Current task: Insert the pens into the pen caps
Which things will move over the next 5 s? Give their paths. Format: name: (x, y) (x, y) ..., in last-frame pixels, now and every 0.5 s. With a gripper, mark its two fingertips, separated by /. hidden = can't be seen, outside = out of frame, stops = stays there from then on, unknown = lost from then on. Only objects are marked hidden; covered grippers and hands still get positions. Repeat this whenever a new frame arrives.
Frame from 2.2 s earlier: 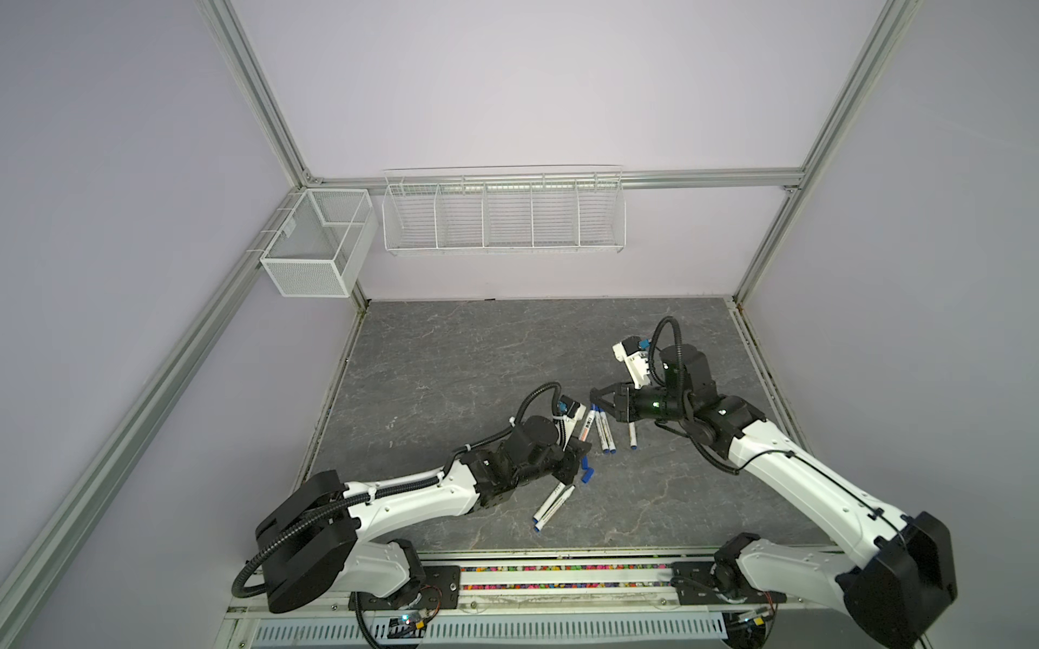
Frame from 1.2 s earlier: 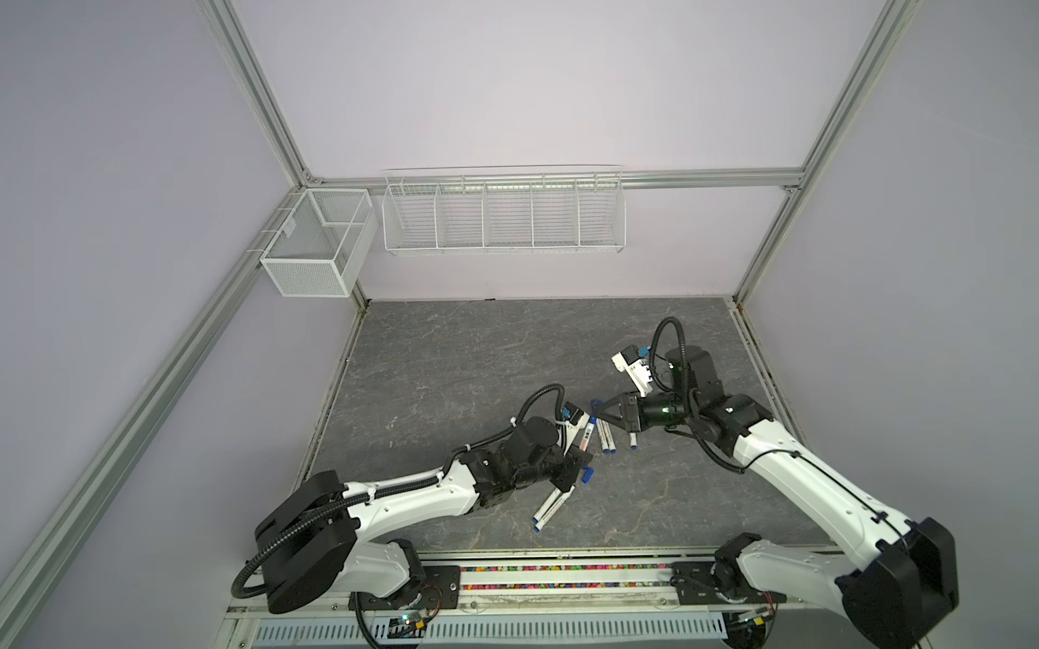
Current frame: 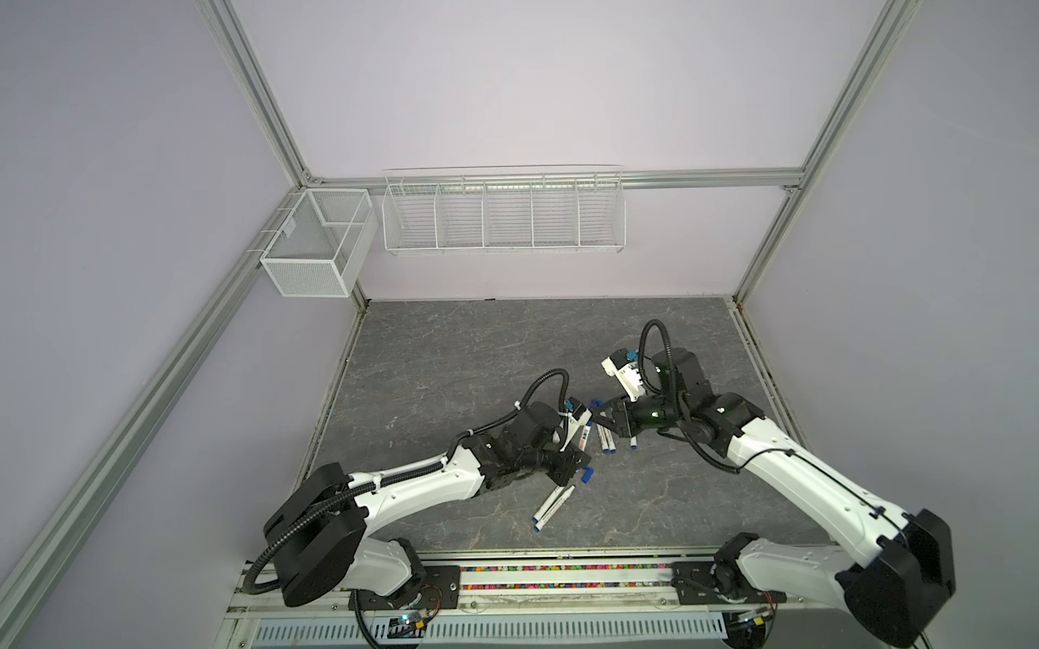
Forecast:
white marker pen: (583, 440) (586, 410) (586, 410) (595, 411) (609, 422) (616, 431) stops
blue pen cap: (589, 420) (586, 385) (586, 385) (599, 383) hidden hidden hidden (612, 409) (614, 409) (614, 409) hidden
white marker pen: (552, 498) (552, 498) (552, 498) (552, 498) (552, 498) (552, 498) (552, 498) (552, 498) hidden (545, 493) (557, 470)
robot's left gripper: (584, 454)/(587, 457) (592, 423)/(596, 425) (594, 422)/(597, 425) (583, 423)/(598, 432) (545, 448)/(570, 464) (536, 462)/(561, 479) (531, 469)/(558, 486) (533, 489)/(553, 504) (529, 490)/(545, 501) (543, 488)/(545, 490) (560, 422)/(563, 423)
robot's right gripper: (589, 419)/(592, 417) (593, 420)/(603, 417) (581, 411)/(590, 408) (583, 406)/(587, 406) (606, 421)/(611, 421) (615, 429)/(619, 429) (609, 424)/(621, 423) (613, 407)/(625, 407) (614, 408)/(625, 408) (617, 403)/(628, 403) (601, 403)/(616, 402)

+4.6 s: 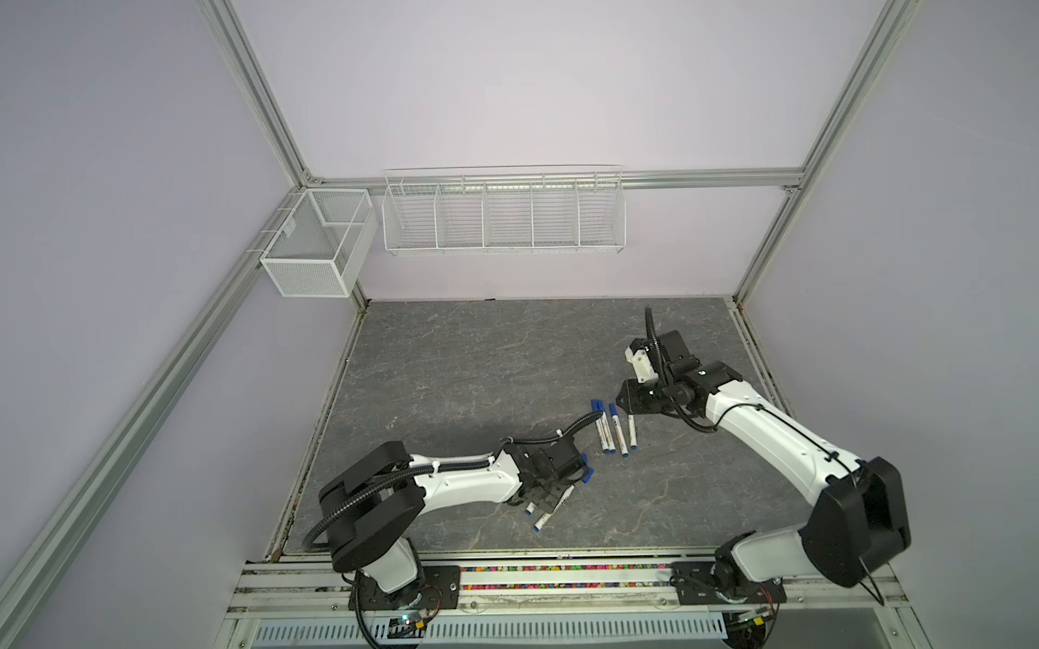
white marker pen: (545, 493) (560, 464) (575, 434) (577, 428) (579, 424) (575, 419) (558, 414) (544, 413) stops
blue pen cap: (584, 461) (584, 461) (584, 461) (584, 461) (584, 461) (584, 461) (584, 461) (584, 461) (584, 455) (583, 442) (586, 419)
robot's left gripper: (543, 486)/(545, 488) (565, 418)/(568, 419) (578, 418)/(581, 419) (573, 419)/(585, 424) (579, 428)/(586, 432) (581, 431)/(585, 433) (548, 426)/(552, 427) (541, 431)/(545, 432) (538, 432)/(542, 433) (537, 433)/(541, 435) (545, 436)/(550, 438)
robot's right gripper: (617, 401)/(629, 401) (591, 405)/(604, 403) (572, 408)/(581, 407) (572, 408)/(576, 407) (575, 407)/(578, 406) (573, 406)/(580, 405) (582, 435)/(596, 432) (578, 457)/(592, 452) (578, 459)/(591, 454) (584, 458)/(588, 456) (583, 411)/(586, 410)

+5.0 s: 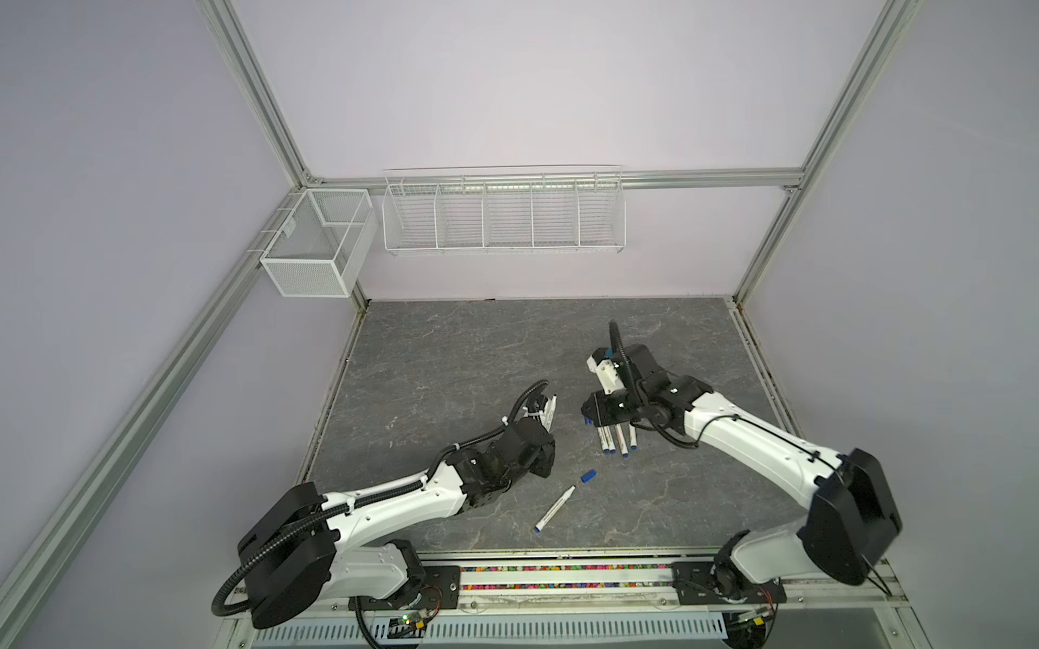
white marker pen: (549, 419) (564, 427) (576, 433) (576, 433) (575, 432) (572, 438) (568, 446) (571, 441) (578, 431) (583, 421) (609, 422)
blue pen cap: (586, 419) (588, 410) (589, 404) (587, 408) (584, 410) (581, 417) (576, 426) (580, 419) (587, 405) (589, 395) (615, 394)
robot's left gripper: (545, 436)/(550, 438) (571, 451)/(574, 454) (572, 451)/(576, 453) (572, 450)/(576, 452) (572, 444)/(576, 447) (571, 451)/(575, 454) (567, 458)/(570, 461) (561, 461)/(565, 464) (584, 438)/(588, 441) (589, 435)/(593, 437) (577, 433)/(596, 446)
robot's right gripper: (583, 411)/(586, 410) (587, 387)/(590, 387) (586, 392)/(589, 391) (582, 399)/(585, 398) (582, 399)/(584, 398) (581, 410)/(583, 409) (579, 421)/(581, 420) (572, 423)/(574, 422) (584, 416)/(594, 413) (583, 412)/(589, 411) (596, 407)/(599, 407)

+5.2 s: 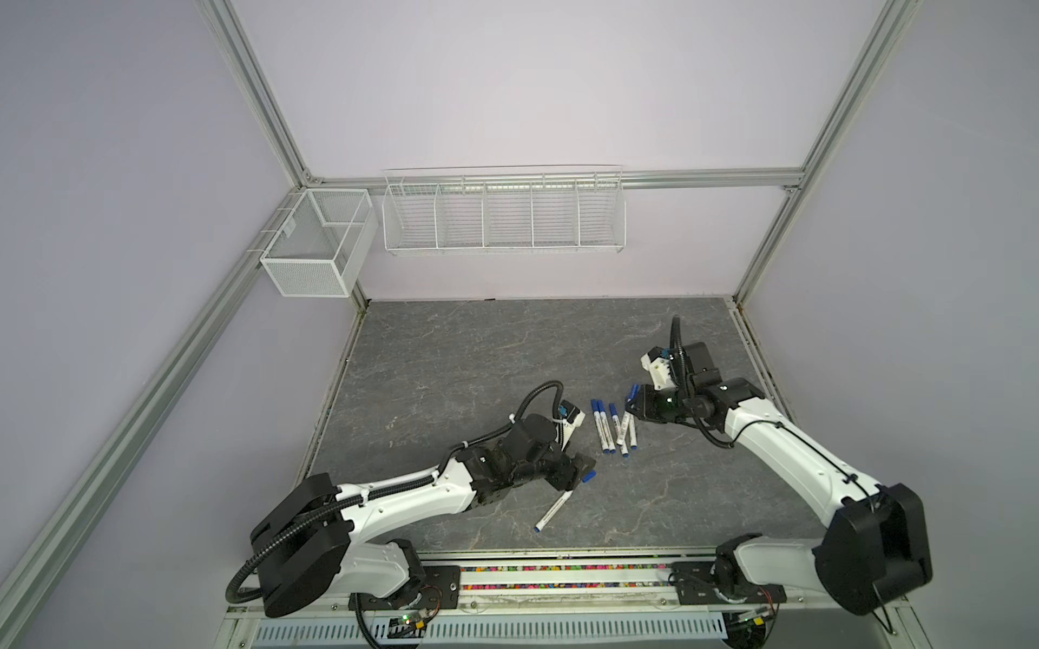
white marker pen: (625, 423) (654, 438) (652, 432) (657, 428) (685, 430) (677, 427) (640, 414) hidden hidden hidden hidden
blue pen cap: (632, 394) hidden hidden (654, 402) (680, 405) hidden (644, 393) hidden hidden hidden hidden
white marker pen: (555, 508) (555, 508) (552, 506) (552, 505) (573, 459) (576, 456) (580, 460) (586, 451) stops
robot's left gripper: (570, 446)/(593, 464) (549, 479)/(573, 502) (547, 494)/(564, 513) (554, 500)/(556, 502) (577, 453)/(579, 455) (581, 452)/(583, 453) (583, 457)/(585, 459) (588, 449)/(590, 450) (593, 436)/(595, 438) (582, 440)/(598, 450) (587, 441)/(601, 451)
robot's right gripper: (626, 408)/(630, 408) (650, 425)/(654, 426) (631, 408)/(643, 412) (642, 384)/(655, 389) (685, 410)/(701, 421) (666, 417)/(680, 426) (646, 417)/(660, 424) (601, 416)/(613, 418) (590, 427)/(599, 427) (592, 424)/(596, 424) (590, 418)/(594, 419)

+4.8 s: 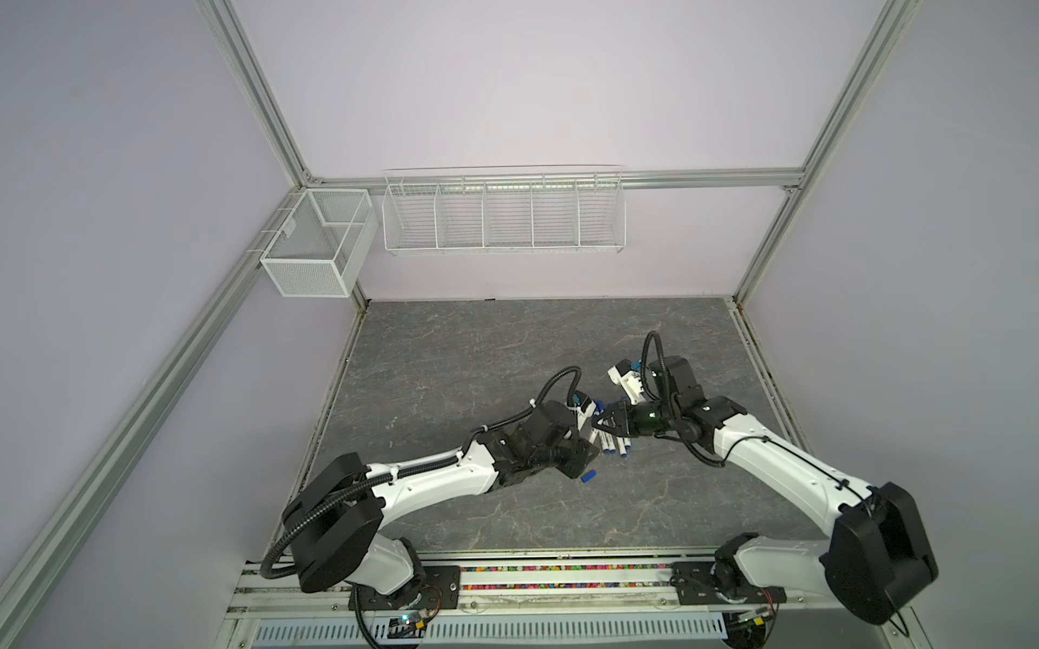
white marker pen: (588, 448) (586, 443) (567, 422) (549, 414) (544, 412) (542, 412) (541, 413) (550, 420) (562, 428) (580, 433) (586, 433)
blue pen cap: (588, 475) (588, 475) (588, 475) (588, 475) (586, 476) (583, 477) (585, 476) (595, 453) (606, 422) (596, 408) (594, 408)
robot's left gripper: (582, 443)/(597, 453) (592, 442)/(596, 445) (566, 435)/(569, 437) (547, 427)/(550, 428) (544, 427)/(548, 427) (542, 427)/(545, 428) (542, 427)/(546, 428) (546, 430)/(549, 431) (561, 442)/(564, 444) (580, 448)/(584, 450) (583, 449)/(586, 451)
robot's right gripper: (592, 423)/(596, 423) (591, 419)/(594, 419) (587, 436)/(601, 436) (584, 490)/(601, 485) (572, 475)/(590, 469) (575, 475)/(587, 468) (579, 475)/(592, 467) (587, 470)/(591, 467) (604, 413)/(607, 412) (593, 392)/(596, 392) (592, 396)/(595, 396)

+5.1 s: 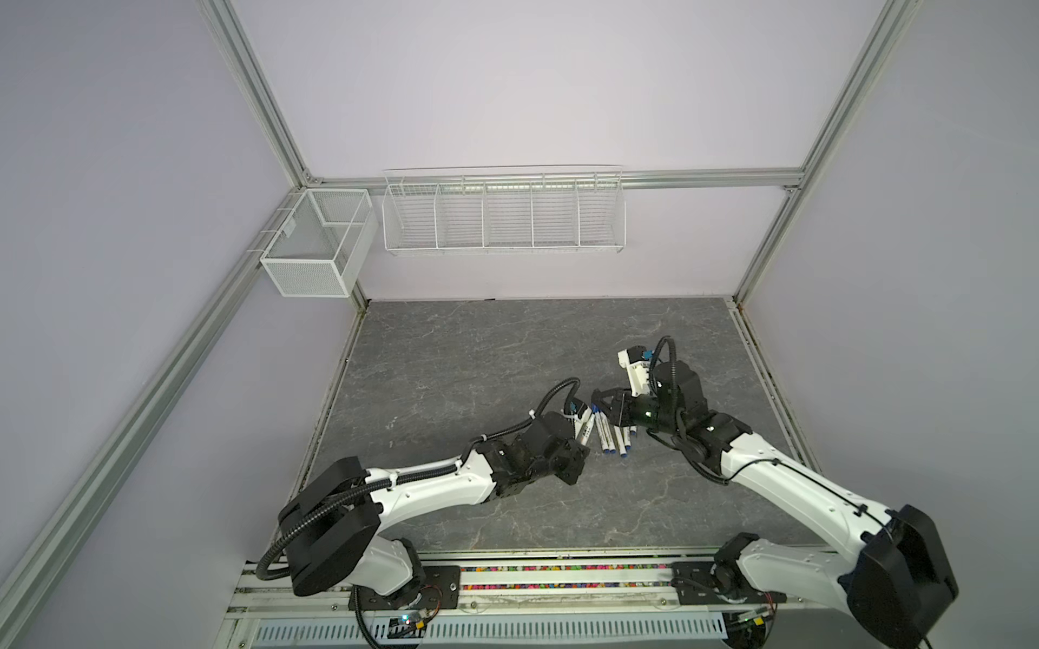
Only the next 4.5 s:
robot's right gripper: (592, 397)/(595, 397) (588, 414)/(590, 413) (596, 400)/(599, 399) (597, 395)/(600, 395) (597, 400)/(600, 400) (592, 407)/(595, 406) (592, 407)/(594, 406) (589, 419)/(591, 419) (576, 423)/(579, 423) (595, 411)/(597, 411)

